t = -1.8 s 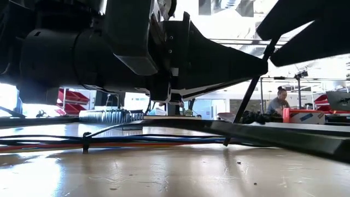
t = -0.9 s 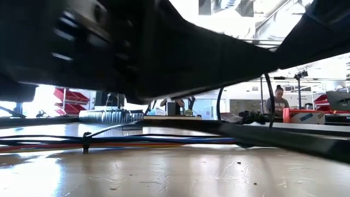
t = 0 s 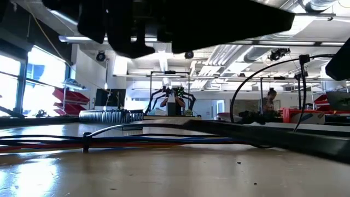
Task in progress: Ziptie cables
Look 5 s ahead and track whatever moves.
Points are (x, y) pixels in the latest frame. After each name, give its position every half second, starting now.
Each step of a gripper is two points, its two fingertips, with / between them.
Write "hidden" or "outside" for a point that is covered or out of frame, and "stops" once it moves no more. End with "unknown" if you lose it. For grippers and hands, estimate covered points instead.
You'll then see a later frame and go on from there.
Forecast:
multicolored cable bundle: (156, 142) (156, 142) (156, 142) (157, 142) (164, 142) (169, 143) (170, 143) (168, 143) (166, 143) stops
black zip tie: (273, 96) (275, 95) (279, 96) (279, 96) (281, 95) (282, 94) (282, 93) (283, 92) stops
black zip tie: (216, 128) (216, 130) (216, 130) (216, 130) (216, 133) (216, 136) (216, 138) (216, 136) (216, 131) (216, 127) (216, 127)
robot's left gripper: (295, 22)/(296, 25) (291, 46)/(288, 54) (315, 62)/(315, 75) (318, 66)/(318, 72) (317, 69)/(317, 71) (320, 67)/(320, 67) (319, 69)/(319, 69) (319, 69)/(319, 69) (317, 70)/(318, 74) (325, 57)/(326, 58) (323, 61)/(324, 61)
robot's right gripper: (331, 75)/(331, 75) (333, 73)/(333, 73) (342, 76)/(342, 76) (342, 76)/(342, 76) (342, 75)/(342, 75) outside (347, 66)/(322, 68) outside (347, 50)/(347, 50) outside outside

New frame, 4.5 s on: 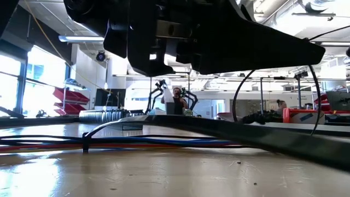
black zip tie: (283, 89) (283, 90) (282, 91) (282, 92) (280, 95) (279, 97) (279, 97) (280, 97) (274, 103) stops
robot's left gripper: (325, 57)/(326, 58) (323, 61)/(324, 61) (322, 64)/(322, 64) (322, 64)/(322, 64) (322, 64)/(322, 64) (321, 62)/(323, 63) (318, 65)/(320, 67) (325, 56)/(325, 56) (313, 75)/(313, 75) (311, 78)/(311, 79) (311, 80)/(311, 80)
robot's right gripper: outside outside (347, 11)/(315, 26) (339, 54)/(328, 56) (332, 49)/(327, 50) (342, 61)/(342, 61) (342, 61)/(342, 61) (342, 60)/(342, 60) outside outside (337, 81)/(316, 76)

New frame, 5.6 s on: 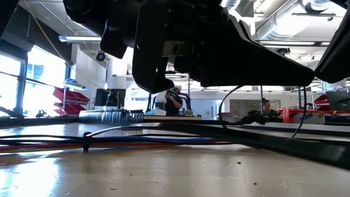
multicolored cable bundle: (164, 141) (169, 141) (173, 142) (174, 142) (174, 140) (173, 141) stops
black zip tie: (271, 105) (268, 107) (266, 108) (264, 109) (267, 108) (266, 116) (266, 118) (265, 118) (264, 119) (267, 126) (259, 129)
black zip tie: (216, 132) (216, 137) (215, 143) (215, 144) (214, 150) (212, 148) (212, 148) (212, 148) (212, 149) (210, 145) (209, 143)
robot's left gripper: (311, 79)/(311, 79) (292, 75)/(292, 75) (284, 86)/(284, 86) (284, 86)/(284, 86) (280, 92)/(280, 92) (267, 110)/(267, 110) (268, 109)/(268, 109) (269, 108)/(269, 108) (269, 109)/(269, 109) (255, 124)/(255, 124) (248, 131)/(248, 131)
robot's right gripper: (324, 80)/(323, 80) outside outside (286, 101)/(281, 94) (314, 103)/(314, 103) outside outside (275, 116)/(273, 105) (273, 118)/(273, 117) outside outside

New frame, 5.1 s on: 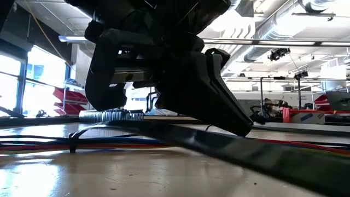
multicolored cable bundle: (172, 143) (172, 143) (172, 143) (172, 143) (175, 151) (177, 159) stops
black zip tie: (257, 129) (254, 132) (252, 134) (249, 137) (288, 139) (326, 141) (332, 139) stops
black zip tie: (209, 143) (209, 141) (209, 140) (209, 138) (235, 151) (260, 164) (271, 166) stops
black slotted cable duct: (112, 119) (112, 119) (112, 119) (112, 119) (112, 119) (112, 119) (112, 119) (112, 119) (110, 119) (116, 113) (101, 99)
robot's left gripper: (248, 131)/(248, 131) (249, 131)/(249, 131) (249, 131)/(249, 131) (249, 132)/(249, 132) (248, 132)/(248, 132) (239, 140)/(239, 140) (219, 103)/(219, 103) (132, 98)/(130, 100) (118, 114)/(110, 116) (144, 116)/(144, 116) (203, 73)/(203, 73)
robot's right gripper: outside outside/(344, 88) (254, 136)/(255, 126) (264, 147)/(264, 147) outside outside outside outside outside outside outside

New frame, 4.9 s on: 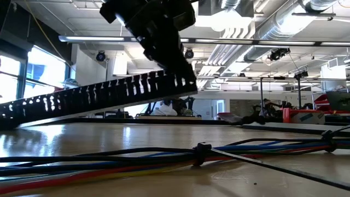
multicolored cable bundle: (178, 159) (178, 159) (178, 159) (178, 159) (178, 159) (174, 157) (172, 143) (163, 128) (148, 114) (119, 69) (100, 31)
black zip tie: (332, 139) (332, 139) (332, 139) (332, 139) (332, 139) (318, 134) (304, 76) hidden hidden hidden (265, 55)
black zip tie: (271, 166) (271, 166) (271, 166) (271, 166) (271, 166) (262, 166) (254, 157) (255, 114) (257, 89) (243, 73) (116, 39)
black slotted cable duct: (96, 99) (124, 99) (133, 120) stops
robot's left gripper: (194, 80)/(194, 80) (235, 71)/(235, 71) (246, 40)/(248, 32) outside (81, 49)/(57, 29) (84, 80)/(64, 68) (111, 132)/(84, 127) (154, 143)/(142, 141) (186, 156)/(194, 166) (114, 146)/(113, 147) (44, 68)/(44, 68)

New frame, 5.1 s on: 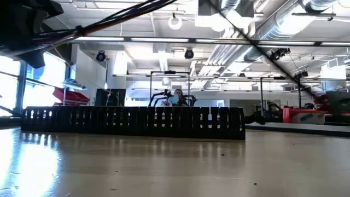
multicolored cable bundle: (98, 26) (153, 62) (150, 84) (155, 105) (160, 119) (166, 128) stops
black zip tie: (265, 55) (213, 119) (213, 119) (159, 113) (156, 66) (180, 59) (186, 60) stops
black zip tie: (77, 30) (74, 83) (71, 103) (73, 89) (80, 73) (75, 59) (76, 54) (94, 61) (87, 53) stops
robot's left gripper: (42, 65)/(42, 65) (39, 97)/(39, 97) (39, 107)/(39, 107) (38, 95)/(27, 101) (63, 66)/(57, 68) (54, 37)/(43, 29) (45, 73)/(36, 74) (110, 64)/(103, 60) (67, 32)/(46, 19) (48, 12)/outside (46, 5)/outside
robot's right gripper: outside (241, 35)/(241, 35) (224, 52)/(224, 52) (238, 84)/(238, 84) (264, 108)/(263, 107) (288, 137)/(282, 130) (315, 73)/(299, 71) (280, 108)/(286, 100) (295, 133)/(304, 124) (296, 136)/(298, 135) (276, 115)/(276, 115)

